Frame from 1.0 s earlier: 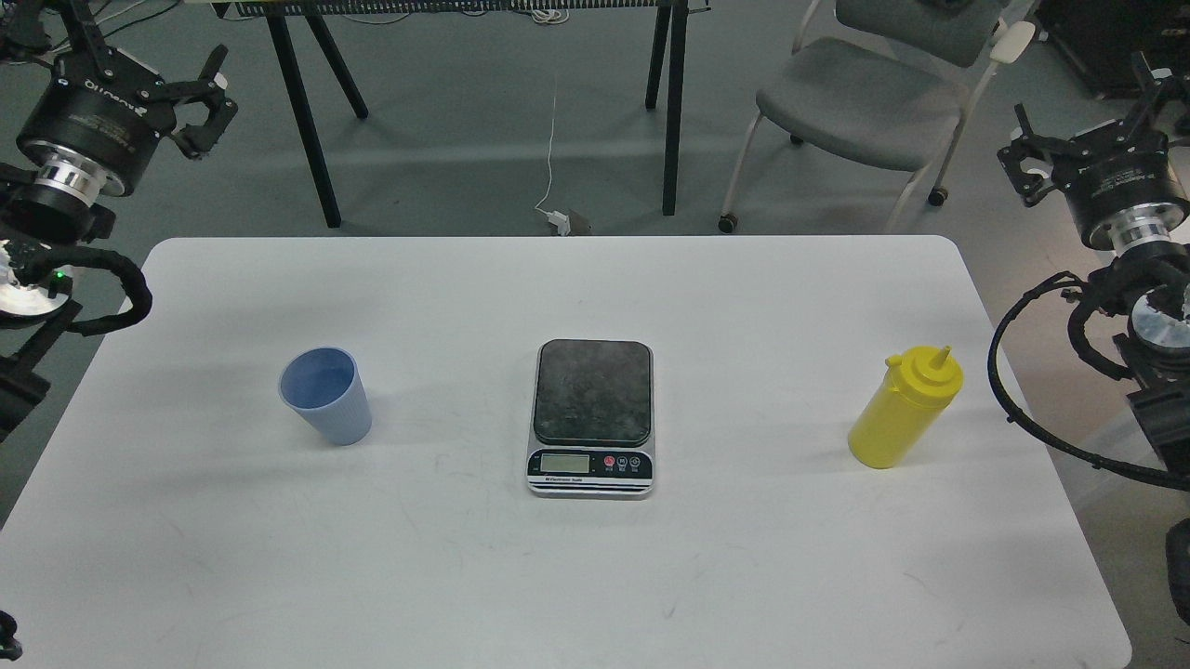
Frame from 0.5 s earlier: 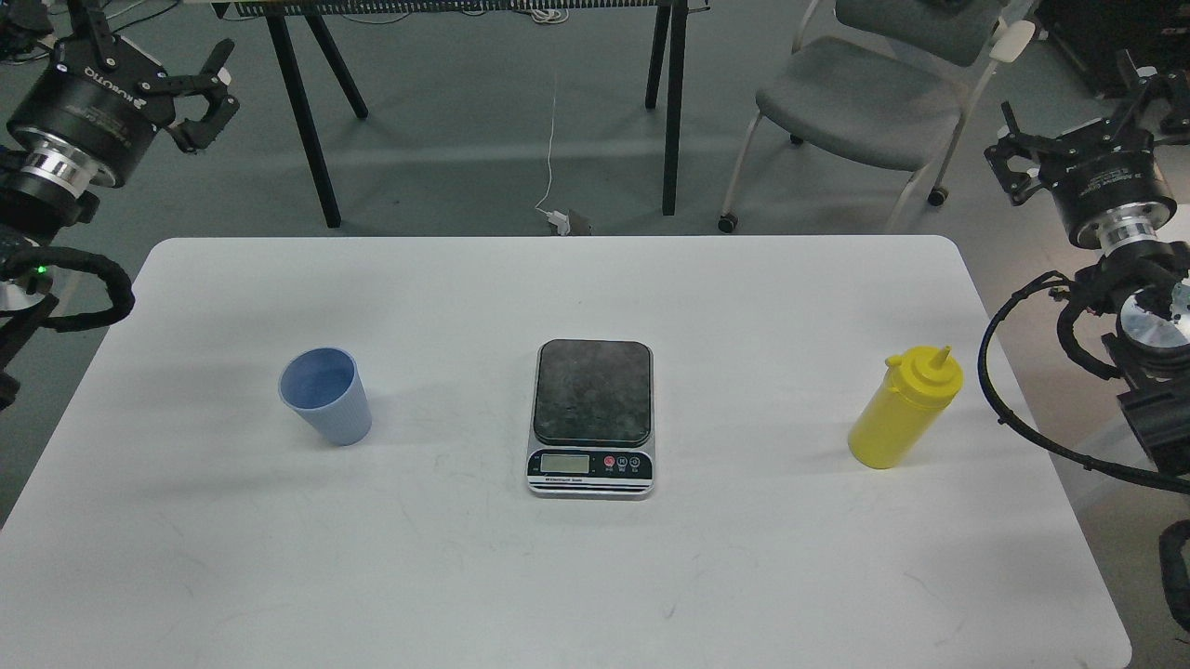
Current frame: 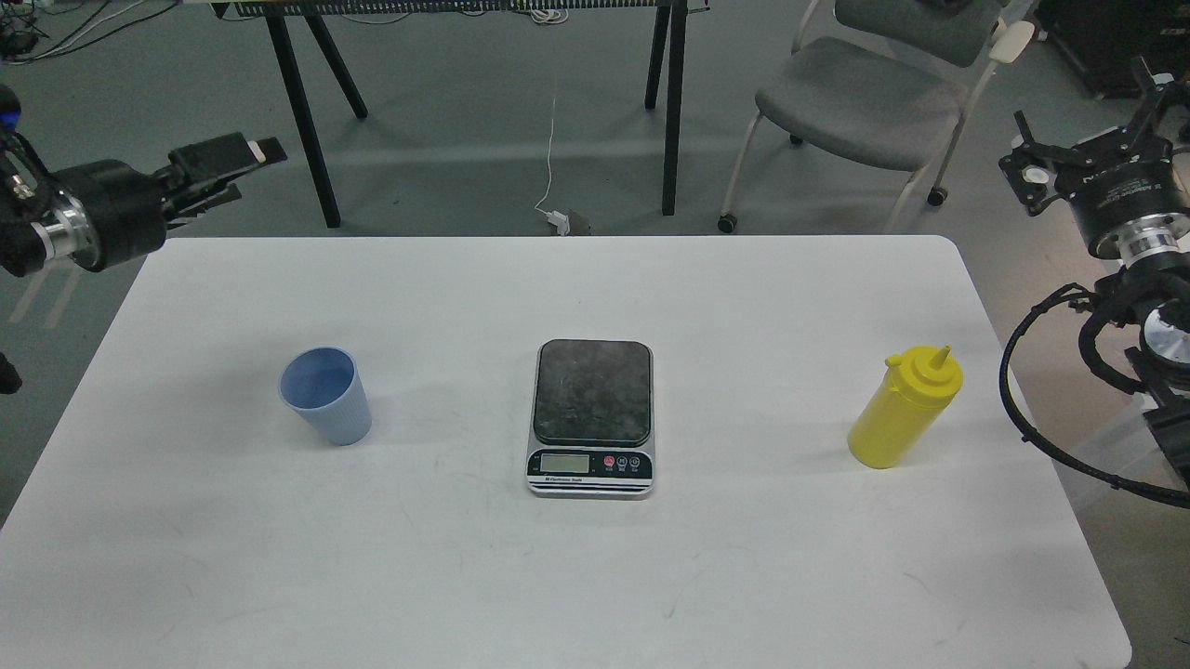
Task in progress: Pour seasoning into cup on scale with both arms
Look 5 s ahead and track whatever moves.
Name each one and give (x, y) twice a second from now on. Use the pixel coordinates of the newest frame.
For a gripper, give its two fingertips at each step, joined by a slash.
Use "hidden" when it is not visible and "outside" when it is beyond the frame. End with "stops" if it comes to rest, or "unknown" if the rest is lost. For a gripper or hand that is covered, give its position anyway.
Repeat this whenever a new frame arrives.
blue plastic cup: (327, 396) (327, 396) (327, 396) (375, 387) (487, 365) (593, 344) (591, 355) stops
robot's left gripper: (270, 131)/(235, 172) (339, 340)/(291, 316) (323, 357)/(311, 350) (322, 362)/(321, 361) (477, 272)/(476, 271) (578, 317)/(575, 315) (589, 334)/(568, 313) (615, 251)/(563, 228) outside/(498, 48) outside/(415, 37) outside/(403, 39)
robot's right gripper: (1127, 63)/(1021, 110) (1177, 56)/(1064, 106) (1174, 56)/(1062, 107) (1175, 59)/(1063, 109) outside/(1092, 125) outside/(1116, 129) outside/(1120, 136) outside/(1153, 179) (1161, 379)/(1062, 405) (970, 459)/(889, 473) (945, 411)/(867, 425)

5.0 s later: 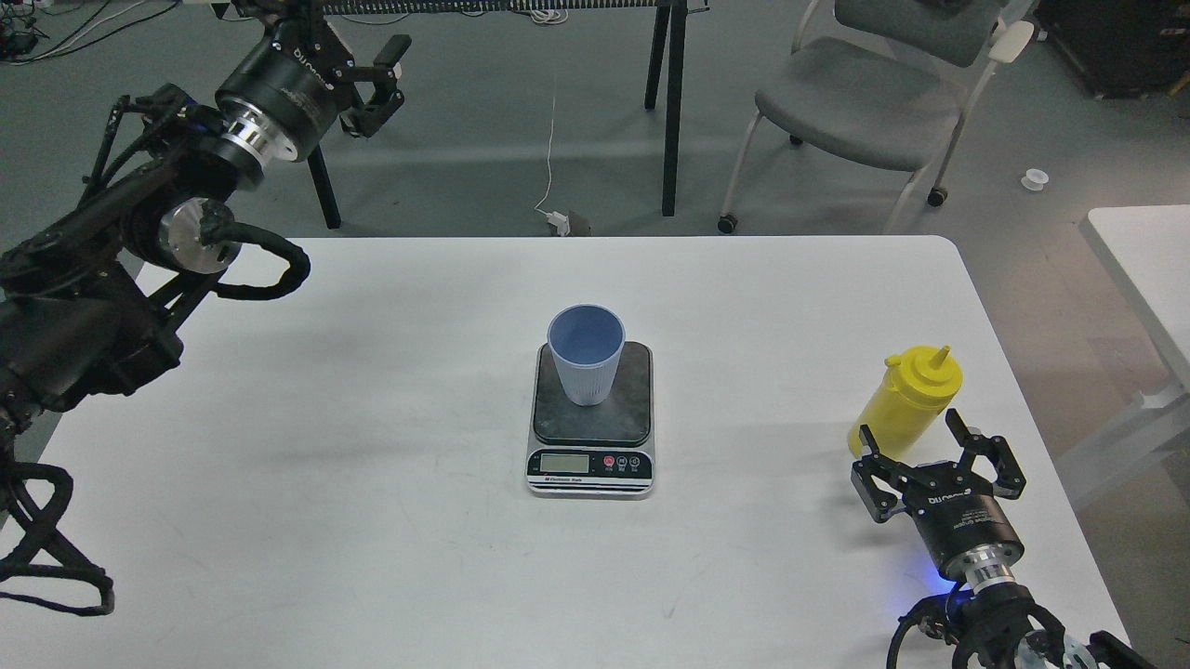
yellow squeeze bottle: (904, 407) (906, 389) (931, 359) (1033, 108) (726, 67) (595, 133) (679, 132) (766, 131) (846, 151) (850, 304) (815, 345)
robot's left gripper: outside/(404, 40) outside/(410, 57) outside/(398, 50) outside/(364, 51) (241, 13)/(328, 80) (275, 66)/(356, 127) (275, 62)/(356, 123) (271, 53)/(353, 116) (228, 58)/(315, 118) stops
robot's right gripper: (944, 410)/(865, 423) (946, 373)/(881, 382) (937, 328)/(903, 334) (1038, 67)/(999, 94) (711, 48)/(715, 74) (547, 164)/(569, 160) (532, 197)/(554, 188) (639, 110)/(655, 123) (835, 133)/(817, 162) (858, 271)/(827, 286) (820, 311)/(788, 322)

